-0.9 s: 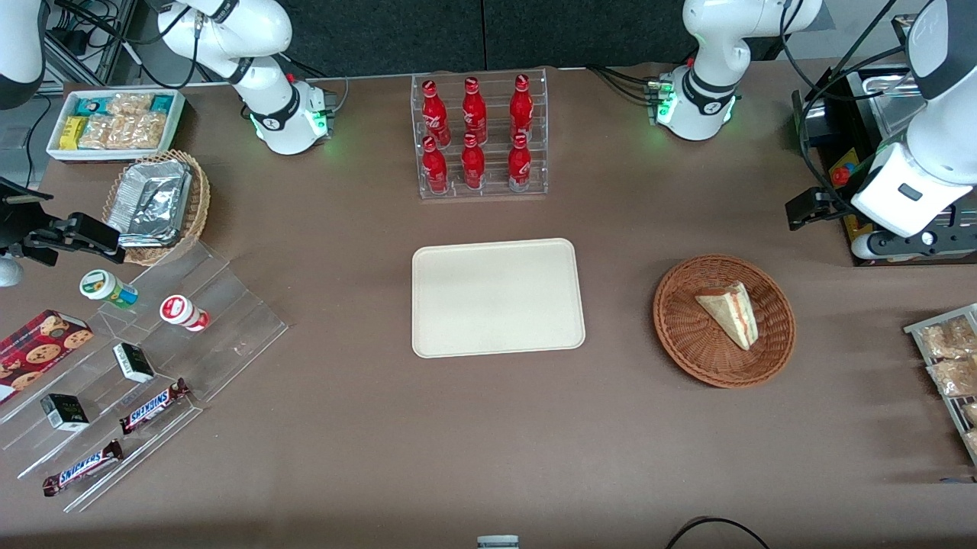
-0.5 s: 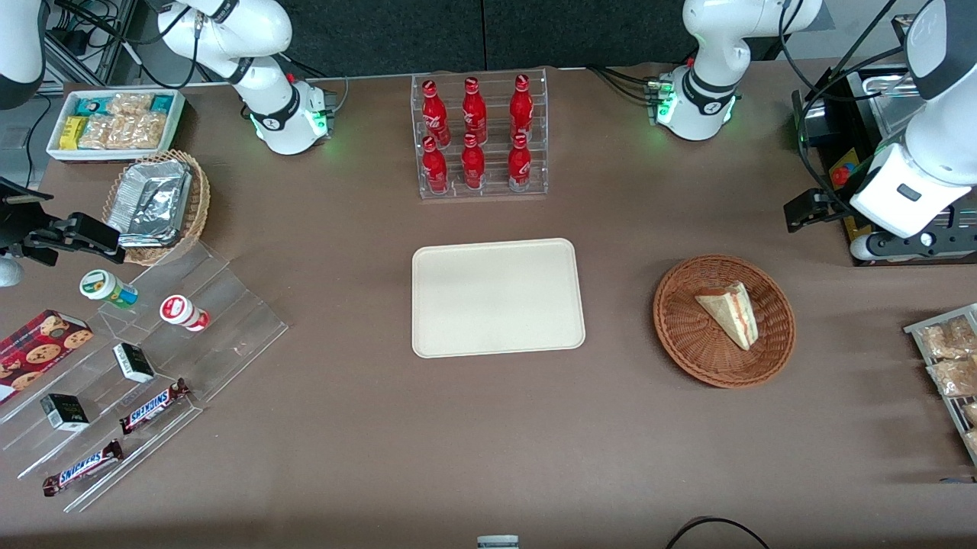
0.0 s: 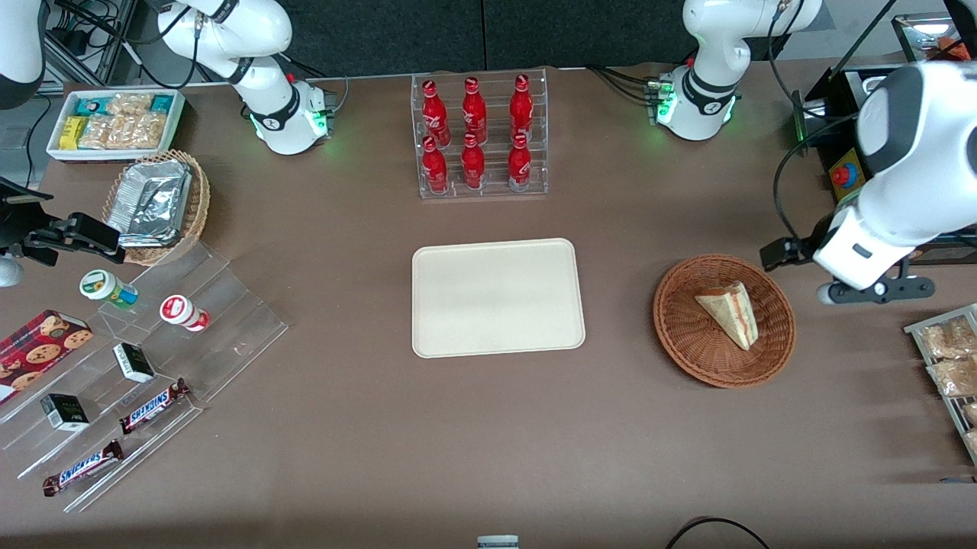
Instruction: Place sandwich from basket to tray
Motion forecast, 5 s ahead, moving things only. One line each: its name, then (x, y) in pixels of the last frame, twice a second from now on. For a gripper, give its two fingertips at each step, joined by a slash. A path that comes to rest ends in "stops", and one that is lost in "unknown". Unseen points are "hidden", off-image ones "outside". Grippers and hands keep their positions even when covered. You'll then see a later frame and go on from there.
triangular sandwich: (733, 313) (733, 313) (733, 313) (733, 313) (734, 313) (725, 309) (625, 305) (541, 299) (505, 294) stops
gripper: (769, 266)/(824, 261) (748, 299)/(791, 281) (734, 310)/(767, 287) (721, 313)/(750, 290) (724, 307)/(735, 298) (720, 296)/(727, 291) (620, 282)/(629, 280) (534, 279)/(542, 277) (500, 278)/(508, 277) (500, 288)/(507, 286) (485, 293)/(517, 287)

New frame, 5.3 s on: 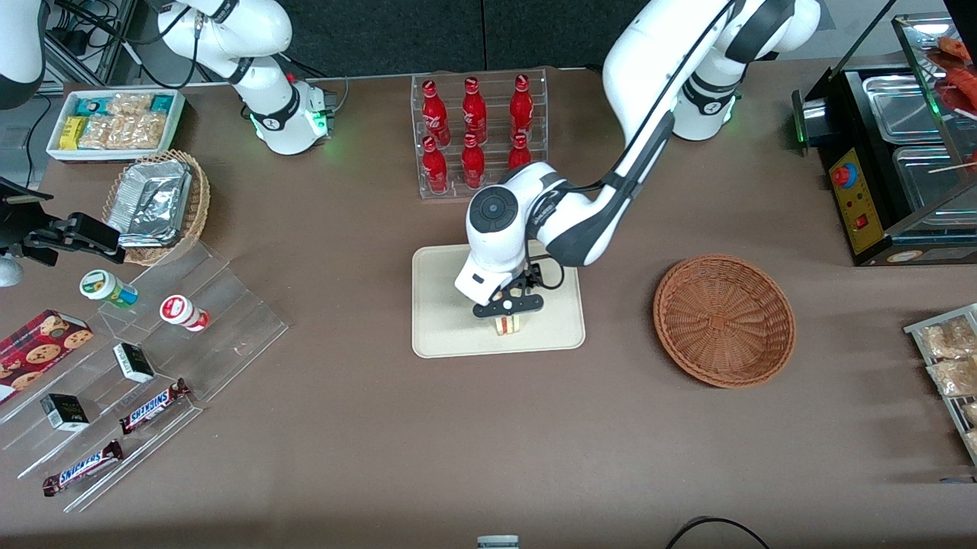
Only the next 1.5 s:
gripper: (486, 299)/(527, 292) (563, 303)/(612, 302) (669, 305)/(723, 306) (721, 273)/(777, 273)

